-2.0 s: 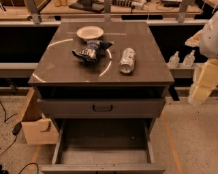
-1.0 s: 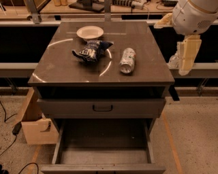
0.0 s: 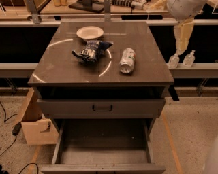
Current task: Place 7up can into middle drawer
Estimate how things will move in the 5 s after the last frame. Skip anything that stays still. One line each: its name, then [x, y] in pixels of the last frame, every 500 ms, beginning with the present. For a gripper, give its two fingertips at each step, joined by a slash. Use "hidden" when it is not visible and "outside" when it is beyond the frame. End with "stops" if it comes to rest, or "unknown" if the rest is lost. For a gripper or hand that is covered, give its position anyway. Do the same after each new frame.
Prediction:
silver 7up can: [128, 60] [128, 60] [128, 60] [128, 60] [128, 60] [128, 60] [128, 60] [128, 61] [130, 60] [133, 59] [134, 61]
robot gripper: [147, 11]/[178, 54] [136, 18]/[171, 55] [124, 25]/[164, 56] [118, 34]/[160, 57] [116, 43]/[160, 60] [114, 51]/[157, 65] [112, 58]/[150, 70] [114, 66]/[139, 73] [119, 68]/[137, 74] [121, 67]/[140, 73] [121, 69]/[140, 77]

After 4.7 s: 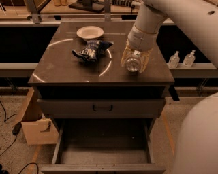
silver 7up can: [134, 58] [133, 63] [133, 68] [128, 87] [119, 101] [111, 111] [111, 113] [107, 122] [103, 132] [100, 138] [101, 140]
robot gripper: [122, 66]/[141, 73] [121, 71]/[140, 79] [119, 76]/[140, 84] [115, 97]/[137, 105] [107, 112]/[129, 119] [100, 123]/[120, 129] [99, 124]/[120, 131] [96, 133]/[115, 140] [92, 143]/[110, 149] [90, 149]/[107, 156] [91, 150]/[108, 156]

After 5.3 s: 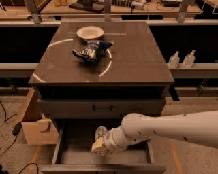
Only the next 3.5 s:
silver 7up can: [102, 141] [101, 142] [101, 141] [102, 140] [102, 144] [100, 149] stops
robot gripper: [92, 151]/[108, 157] [91, 151]/[107, 156] [92, 150]/[107, 155] [94, 149]/[108, 154] [93, 149]/[110, 154] [89, 147]/[115, 155] [93, 144]/[121, 154] [103, 143]/[126, 151]

